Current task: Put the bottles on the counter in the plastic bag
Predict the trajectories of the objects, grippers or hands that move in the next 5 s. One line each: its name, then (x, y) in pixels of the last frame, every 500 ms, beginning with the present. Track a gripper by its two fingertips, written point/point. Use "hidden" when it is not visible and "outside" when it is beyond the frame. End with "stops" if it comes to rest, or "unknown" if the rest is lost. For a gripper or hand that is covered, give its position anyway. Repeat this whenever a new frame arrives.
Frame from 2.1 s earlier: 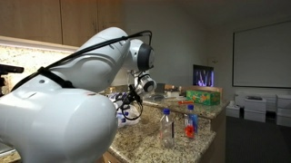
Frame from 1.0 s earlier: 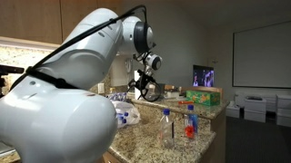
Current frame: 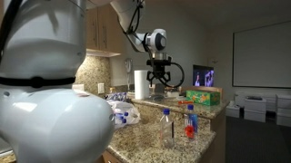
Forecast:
gripper: (165, 88)/(152, 87) (173, 81)/(159, 81) (179, 77)/(166, 78) (184, 86)/(170, 85) (183, 85)/(169, 84) (183, 86)/(169, 85) (183, 86)/(169, 85) (182, 86)/(169, 85) (180, 93)/(167, 91) (177, 99)/(165, 95) (171, 104)/(161, 101)

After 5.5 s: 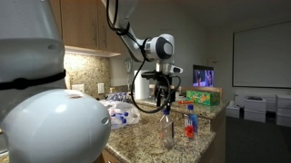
clear water bottle with blue cap: (167, 129) (165, 129) (165, 130) (165, 130) (164, 129) (163, 128) (161, 122) (156, 106) (137, 104) (119, 104) (107, 103)
gripper: (168, 110)/(159, 107) (163, 112)/(159, 111) (162, 114)/(158, 112) (165, 114)/(157, 110) (168, 115)/(160, 111) (167, 114)/(163, 112) (167, 111)/(163, 109) (166, 92)/(163, 90) (147, 95)/(145, 91) (130, 98)/(129, 94) (120, 99)/(119, 95)

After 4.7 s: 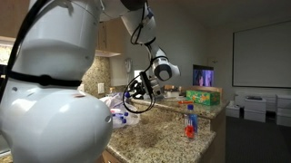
clear water bottle with blue cap: (114, 103) (104, 103) hidden hidden (110, 111) stops
gripper: (128, 98)/(126, 94) (116, 100)/(115, 96) (113, 101)/(112, 97) (117, 105)/(114, 99) (126, 103)/(119, 95) (140, 98)/(129, 93) (156, 92)/(142, 90) (166, 89)/(151, 88) stops

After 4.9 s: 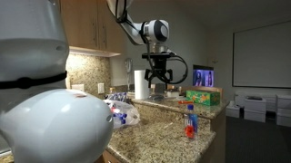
gripper: (166, 89)/(151, 88) (166, 89)/(151, 88) (166, 88)/(151, 87) (177, 85)/(161, 85) (183, 87)/(167, 86) (184, 93)/(169, 91) (192, 107)/(178, 102) (194, 111)/(181, 107) (197, 111)/(185, 107) (195, 112)/(189, 110) (194, 111)/(193, 111)

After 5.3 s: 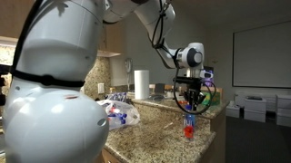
Fiji bottle with red flower label: (189, 123) (188, 123) (186, 123) (181, 119) (170, 110) (144, 109) (127, 106) (117, 104) (116, 103) stops
gripper: (195, 111)/(191, 110) (194, 110)/(185, 107) (190, 112)/(185, 110) (187, 111)/(182, 109) (177, 98)/(172, 96) (152, 103)/(148, 100) (138, 99)/(134, 95) (127, 101)/(124, 96) (119, 96)/(117, 92) (120, 95)/(118, 90) (129, 97)/(126, 93)

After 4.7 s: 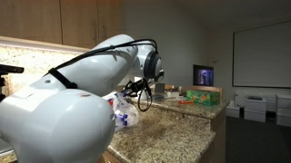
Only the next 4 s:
Fiji bottle with red flower label: (113, 101) (117, 103) (118, 107) (111, 113) (107, 114) stops
white plastic bag: (117, 113) (117, 113) (116, 114) (115, 115) (113, 115) stops
gripper: (123, 97)/(121, 93) (133, 98)/(131, 95) (127, 103)/(125, 100) (119, 112)/(117, 108) (112, 113)/(111, 108) (120, 113)/(116, 104) (126, 111)/(121, 100) (136, 106)/(126, 98) (149, 106)/(136, 101)

